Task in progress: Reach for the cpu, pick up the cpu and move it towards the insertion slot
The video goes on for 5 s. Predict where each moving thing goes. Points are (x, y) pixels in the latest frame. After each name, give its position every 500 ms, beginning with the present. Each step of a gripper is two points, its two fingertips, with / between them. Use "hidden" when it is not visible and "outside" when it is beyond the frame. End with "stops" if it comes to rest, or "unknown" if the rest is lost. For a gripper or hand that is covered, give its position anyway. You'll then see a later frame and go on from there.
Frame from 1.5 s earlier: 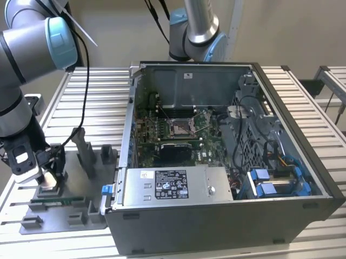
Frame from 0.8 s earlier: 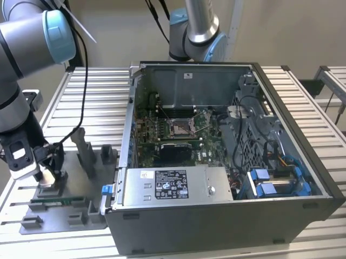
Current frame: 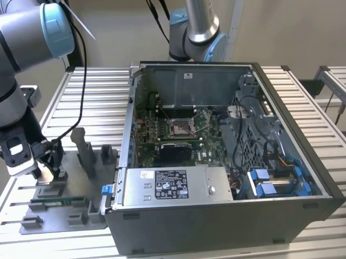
square silver CPU: (45, 175) (44, 173) (43, 172) (42, 170) (41, 169) (39, 167) (38, 165) (36, 162) (35, 159) (33, 156) (31, 153)
black two-finger gripper: (37, 176)/(55, 174) (36, 175)/(54, 173) (34, 173)/(53, 171) (33, 172)/(52, 170) (32, 170)/(52, 168) (31, 168)/(50, 166) (29, 166)/(49, 164) (27, 163)/(47, 161) (26, 160)/(46, 159) (24, 157)/(44, 156) (21, 154)/(43, 152)

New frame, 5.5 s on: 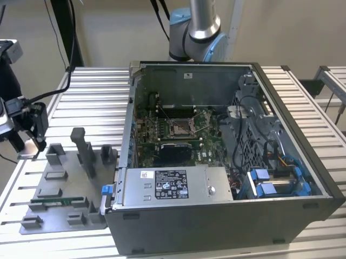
square silver CPU: (29, 149) (27, 146) (25, 143) (23, 140) (21, 137) (20, 137) (19, 135) (18, 133) (16, 131) (15, 128) (12, 125)
black two-finger gripper: (19, 151)/(41, 149) (17, 147)/(39, 146) (14, 144)/(37, 142) (12, 141)/(35, 139) (11, 138)/(34, 137) (10, 137)/(33, 136) (9, 136)/(32, 134) (7, 134)/(31, 132) (6, 132)/(30, 131) (4, 129)/(29, 128) (2, 125)/(27, 124)

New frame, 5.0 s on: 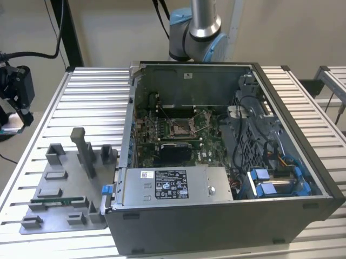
square silver CPU: (12, 125) (10, 121) (8, 117) (7, 115) (6, 113) (5, 112) (5, 112) (6, 112) (6, 112) (9, 111) (11, 111)
black two-finger gripper: (2, 125)/(27, 124) (1, 121)/(24, 120) (0, 118)/(23, 116) (0, 116)/(22, 114) (0, 114)/(21, 112) (0, 112)/(20, 111) (0, 112)/(20, 111) (0, 112)/(20, 111) (0, 112)/(21, 111) (0, 112)/(23, 111) (0, 112)/(25, 111)

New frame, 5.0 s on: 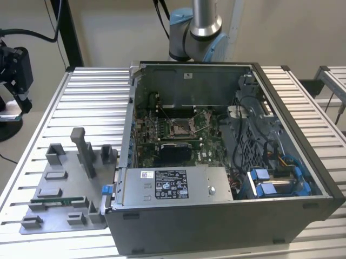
square silver CPU: (11, 111) (11, 111) (12, 111) (16, 111) (20, 111) (25, 111) (29, 111) (32, 110) (36, 110) (40, 110) (44, 110)
black two-finger gripper: (0, 112)/(25, 111) (0, 112)/(25, 111) (2, 112)/(26, 111) (5, 112)/(30, 111) (10, 112)/(34, 110) (14, 111)/(38, 110) (19, 111)/(42, 110) (22, 111)/(46, 110) (26, 111)/(49, 110) (30, 111)/(53, 110) (34, 111)/(57, 110)

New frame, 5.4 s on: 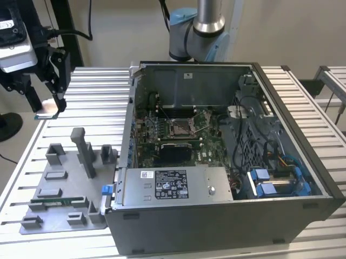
square silver CPU: (48, 110) (52, 110) (56, 109) (60, 109) (64, 109) (69, 109) (74, 109) (79, 109) (82, 108) (85, 108) (89, 108)
black two-finger gripper: (37, 111)/(61, 110) (42, 111)/(64, 110) (46, 110)/(68, 109) (50, 110)/(72, 109) (54, 110)/(77, 109) (59, 110)/(81, 109) (63, 110)/(86, 109) (68, 110)/(90, 109) (72, 109)/(94, 108) (75, 109)/(97, 108) (79, 109)/(101, 108)

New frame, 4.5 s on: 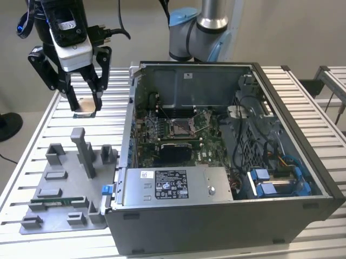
square silver CPU: (85, 108) (89, 108) (93, 108) (97, 108) (101, 108) (105, 107) (110, 107) (115, 107) (121, 106) (126, 106) (132, 106)
black two-finger gripper: (75, 109)/(97, 108) (79, 109)/(101, 108) (83, 109)/(105, 108) (87, 109)/(109, 108) (91, 109)/(112, 108) (94, 108)/(116, 108) (99, 108)/(122, 108) (104, 108)/(127, 107) (110, 108)/(132, 107) (115, 108)/(138, 107) (121, 107)/(143, 107)

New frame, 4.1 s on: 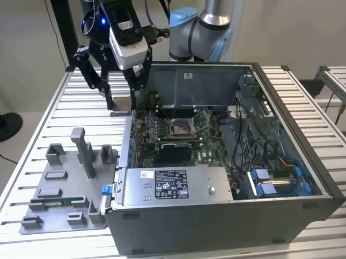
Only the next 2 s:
square silver CPU: (122, 106) (127, 106) (133, 106) (139, 106) (144, 105)
black two-finger gripper: (111, 108)/(133, 107) (116, 108)/(139, 107) (122, 107)/(144, 107) (128, 107)/(150, 107) (133, 107)/(156, 106)

